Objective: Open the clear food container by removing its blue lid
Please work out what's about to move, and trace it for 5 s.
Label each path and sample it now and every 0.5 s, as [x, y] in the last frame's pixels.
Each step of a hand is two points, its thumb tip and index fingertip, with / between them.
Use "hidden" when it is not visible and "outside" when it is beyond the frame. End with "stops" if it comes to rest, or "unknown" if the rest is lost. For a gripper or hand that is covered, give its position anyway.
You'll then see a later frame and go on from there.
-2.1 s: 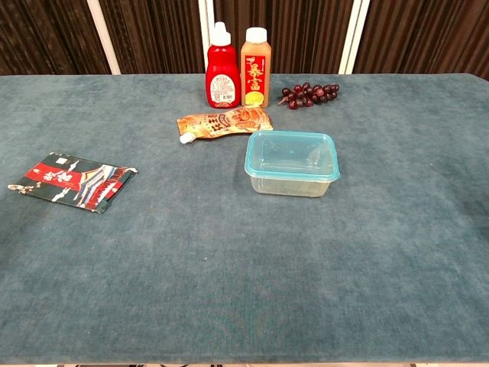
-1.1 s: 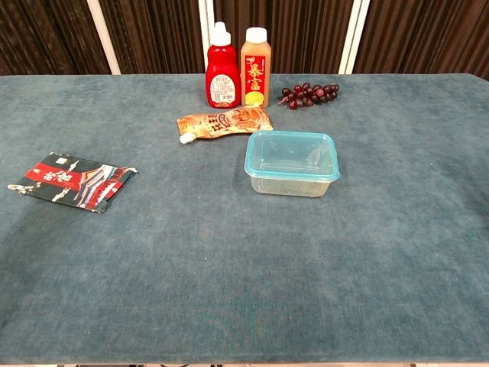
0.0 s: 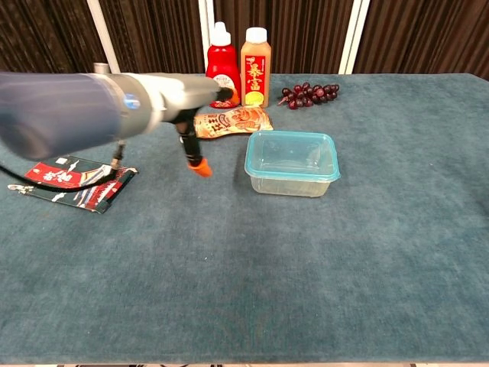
clear food container: [292, 165] [292, 165] [292, 165] [299, 163] [301, 164] [285, 177] [285, 185] [300, 195] [309, 203] [315, 209] [315, 208]
blue plastic lid: [292, 155] [292, 155] [292, 155] [299, 153] [302, 156] [286, 168] [286, 177] [301, 187] [309, 196] [316, 201] [316, 200]
left robot hand: [209, 174]/[231, 96] [249, 184]/[274, 117] [269, 188]/[288, 125] [286, 191]/[300, 126] [287, 192]/[313, 128] [265, 204]/[306, 141] [264, 213]/[309, 149] [277, 222]/[325, 158] [286, 231]/[333, 164] [293, 236]/[338, 169] [293, 236]/[338, 169]
right robot hand: outside outside outside outside outside outside [485, 272]/[445, 159] [390, 261]/[368, 151] [365, 250]/[351, 144] [348, 252]/[336, 148] [348, 240]/[343, 140]

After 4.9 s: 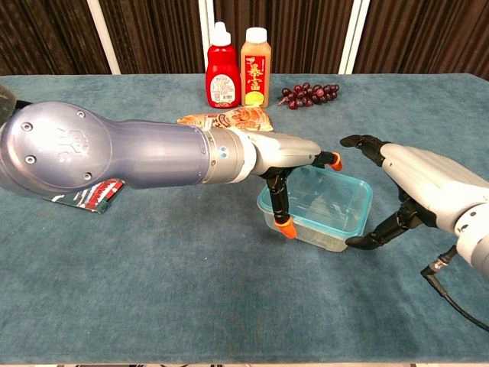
clear food container: [315, 209] [315, 206] [320, 204] [323, 205] [321, 204] [317, 202] [316, 203] [326, 209] [330, 203] [324, 207] [322, 211]
blue plastic lid: [316, 201] [316, 198] [321, 193] [324, 193] [321, 192] [317, 189] [313, 186] [327, 185] [332, 181] [323, 179] [326, 167]
left robot hand: [293, 236]/[338, 169] [293, 234]/[336, 167] [293, 232]/[336, 167] [295, 233]/[338, 167] [291, 234]/[336, 166] [288, 234]/[335, 164] [287, 233]/[337, 163] [303, 238]/[348, 167] [306, 233]/[351, 161] [295, 232]/[347, 162] [287, 220]/[341, 150]
right robot hand: [348, 242]/[342, 142] [349, 233]/[348, 133] [364, 222]/[368, 117] [366, 225]/[370, 119] [361, 222]/[369, 116] [352, 209]/[367, 104] [345, 192]/[370, 89] [350, 198]/[369, 95] [351, 201]/[356, 137] [360, 192]/[358, 158] [365, 178]/[364, 156]

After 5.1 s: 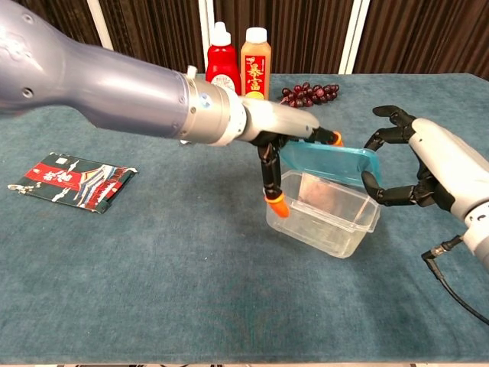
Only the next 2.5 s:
clear food container: [322, 213] [319, 216] [309, 243] stops
blue plastic lid: [329, 163] [331, 154] [341, 153] [368, 144] [374, 140] [354, 155]
left robot hand: [285, 216]/[339, 146] [282, 185]/[336, 116] [263, 158]/[316, 83] [228, 124]/[280, 44] [180, 106]/[231, 21] [116, 123]/[173, 34]
right robot hand: [365, 174]/[365, 153] [368, 153]/[367, 135] [383, 123]/[365, 131] [390, 109]/[374, 117] [397, 109]/[386, 73] [386, 143]/[390, 60]

